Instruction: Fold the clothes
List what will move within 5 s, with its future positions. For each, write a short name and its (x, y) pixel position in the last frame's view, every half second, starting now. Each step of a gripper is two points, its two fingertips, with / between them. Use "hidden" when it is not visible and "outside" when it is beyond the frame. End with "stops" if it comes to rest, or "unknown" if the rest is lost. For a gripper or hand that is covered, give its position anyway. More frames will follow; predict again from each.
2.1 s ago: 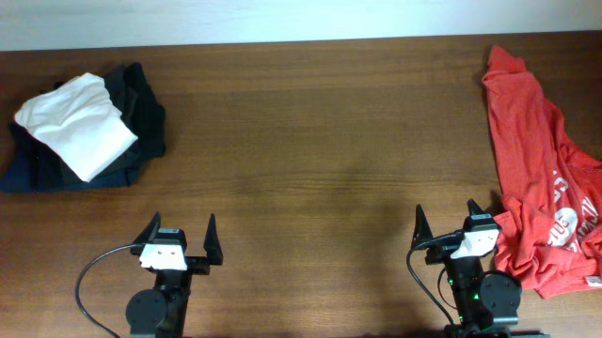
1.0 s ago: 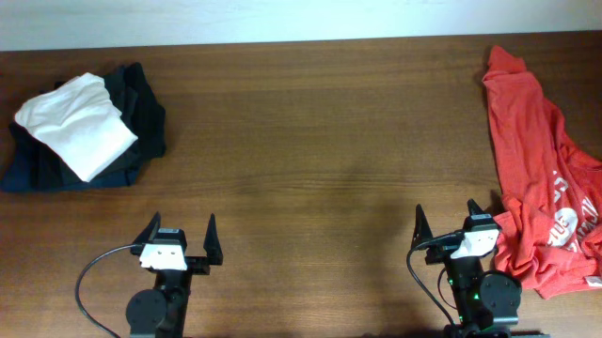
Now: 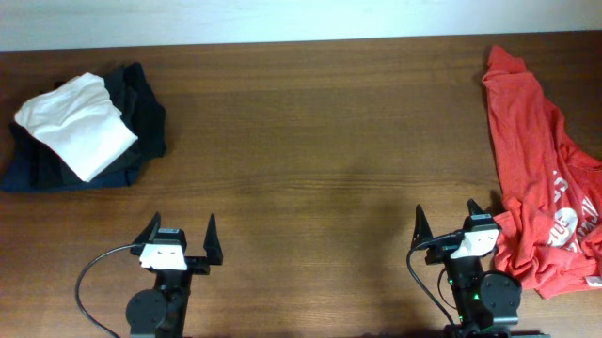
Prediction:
red t-shirt with white lettering: (546, 188) (546, 188) (546, 188) (546, 188) (545, 190) (484, 186) (465, 187) (446, 189) (443, 185) (356, 159) (326, 154)
robot's left gripper: (161, 214)/(212, 216) (167, 217)/(216, 219) (166, 186)/(215, 187) (168, 187)/(217, 187) (168, 187)/(216, 187) (167, 179)/(216, 180) (175, 174)/(223, 177) (280, 225)/(315, 215) (338, 217)/(338, 217) (195, 143)/(231, 124) (273, 228)/(302, 216)
robot's right gripper: (420, 206)/(468, 201) (426, 211)/(473, 211) (435, 195)/(484, 202) (478, 212)/(514, 235) (480, 227)/(481, 227) (315, 176)/(315, 176) (363, 166)/(409, 163) (446, 182)/(495, 195) (446, 186)/(495, 199) stops

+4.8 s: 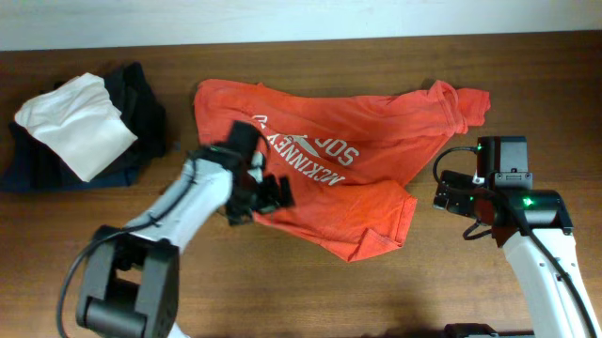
red t-shirt with white lettering: (331, 156) (318, 150) (309, 148) (299, 154) (286, 173) (289, 172) (297, 167) (301, 163) (320, 172) (325, 175) (329, 162)
robot's left gripper: (254, 219)/(294, 205) (246, 204)/(246, 204) (235, 224)/(270, 208) (239, 245)/(239, 245) (194, 241)/(194, 241) (194, 238)/(194, 238) (194, 237)/(194, 237) stops
robot's right gripper: (446, 189)/(496, 202) (446, 190)/(496, 203) (444, 193)/(493, 206) (443, 200)/(492, 212) (401, 183)/(426, 187) (410, 142)/(411, 142) (433, 171)/(481, 179) (428, 212)/(451, 216) (483, 241)/(488, 242) (466, 233)/(501, 263) (464, 243)/(478, 259)

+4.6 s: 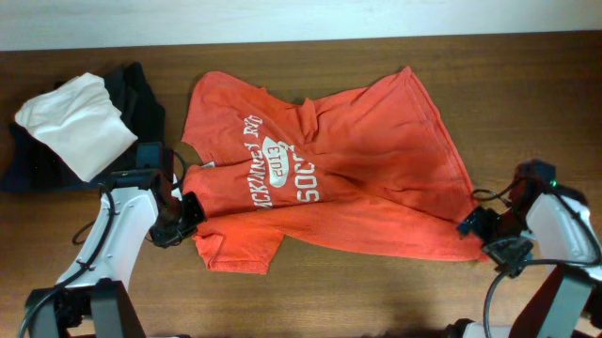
red t-shirt with white lettering: (325, 175) (330, 159) (336, 144) (347, 85) (358, 27) (356, 90) (356, 141) (357, 149) stops
robot's left gripper: (195, 232)/(195, 232) (195, 232)/(195, 232) (176, 155)/(176, 155) (100, 63)/(100, 63) outside (190, 94)/(190, 94) (218, 212)/(218, 212) (208, 178)/(208, 178) (227, 139)/(227, 139) (204, 202)/(233, 190) (213, 207)/(222, 204)
robot's right gripper: (462, 239)/(495, 268) (469, 247)/(474, 253) (513, 184)/(513, 184) outside outside (536, 112)/(536, 113) (519, 229)/(519, 229) (528, 215)/(529, 216) (511, 157)/(512, 158) (493, 190)/(513, 203) (505, 212)/(505, 212)

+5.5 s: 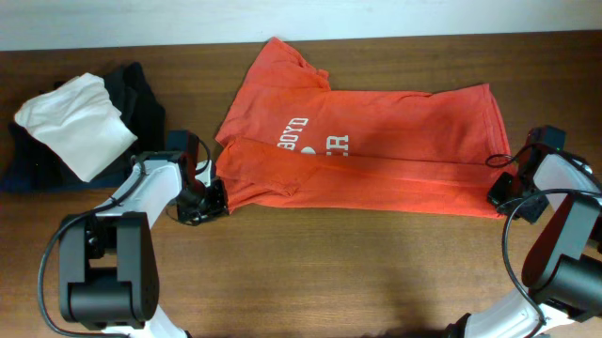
red t-shirt with white lettering: (353, 147) (342, 158) (336, 166) (327, 188) stops
robot's left gripper: (217, 219)/(229, 215) (181, 211)/(181, 211) (162, 232)/(162, 232) (139, 237)/(184, 230) (170, 213)/(215, 200) (190, 225)/(231, 211) stops
robot's right gripper: (505, 213)/(506, 213) (504, 213)/(504, 213) (500, 217)/(500, 217) (513, 211)/(539, 231) (480, 221)/(498, 235) (468, 229)/(480, 237) (475, 227)/(483, 233) (478, 207)/(481, 209) (481, 226)/(485, 228) (477, 219)/(491, 229) (477, 220)/(477, 220)

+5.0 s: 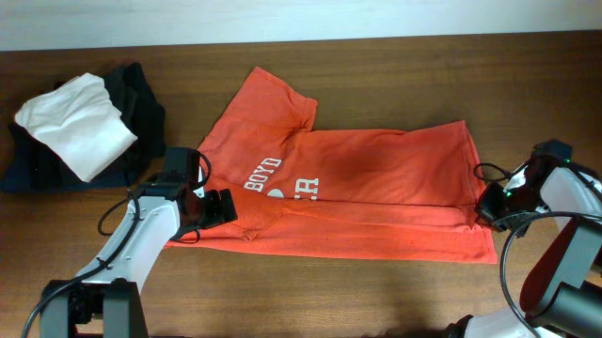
red t-shirt with white lettering: (327, 188) (328, 185) (328, 189) (328, 190) (329, 190) (331, 191) (331, 192) (331, 192) (330, 201) (329, 214) (335, 221)
robot's left gripper: (191, 226)/(231, 213) (191, 224)/(232, 210) (192, 242)/(231, 229) (193, 118)/(236, 116) (238, 111)/(243, 111) (234, 122)/(234, 122) (234, 131)/(234, 131) (234, 134)/(234, 134) (234, 135)/(234, 135) (201, 147)/(201, 147) (214, 196)/(214, 196)
robot's right gripper: (477, 220)/(477, 220) (488, 200)/(504, 212) (486, 252)/(492, 258) (477, 179)/(507, 200) (468, 177)/(500, 195) (450, 128)/(480, 138) (451, 129)/(468, 134) (456, 116)/(475, 123) (465, 127)/(465, 127) (479, 192)/(479, 192) (507, 198)/(507, 198)

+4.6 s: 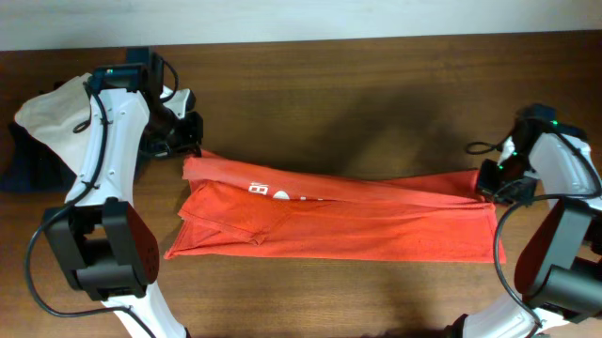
red t-shirt with white lettering: (329, 216) (336, 222) (341, 226) stops
robot's left gripper: (201, 155)/(201, 155) (211, 210)/(211, 210) (191, 222)/(210, 221) (246, 186)/(263, 186) (266, 183)/(284, 186) (271, 194)/(275, 194) (269, 187)/(283, 190) (273, 192)/(279, 194) (272, 197)/(272, 197) (246, 177)/(262, 179) (251, 204)/(251, 204)
robot's right gripper: (488, 202)/(488, 202) (512, 206)/(513, 206) (507, 222)/(530, 231) (485, 226)/(513, 239) stops

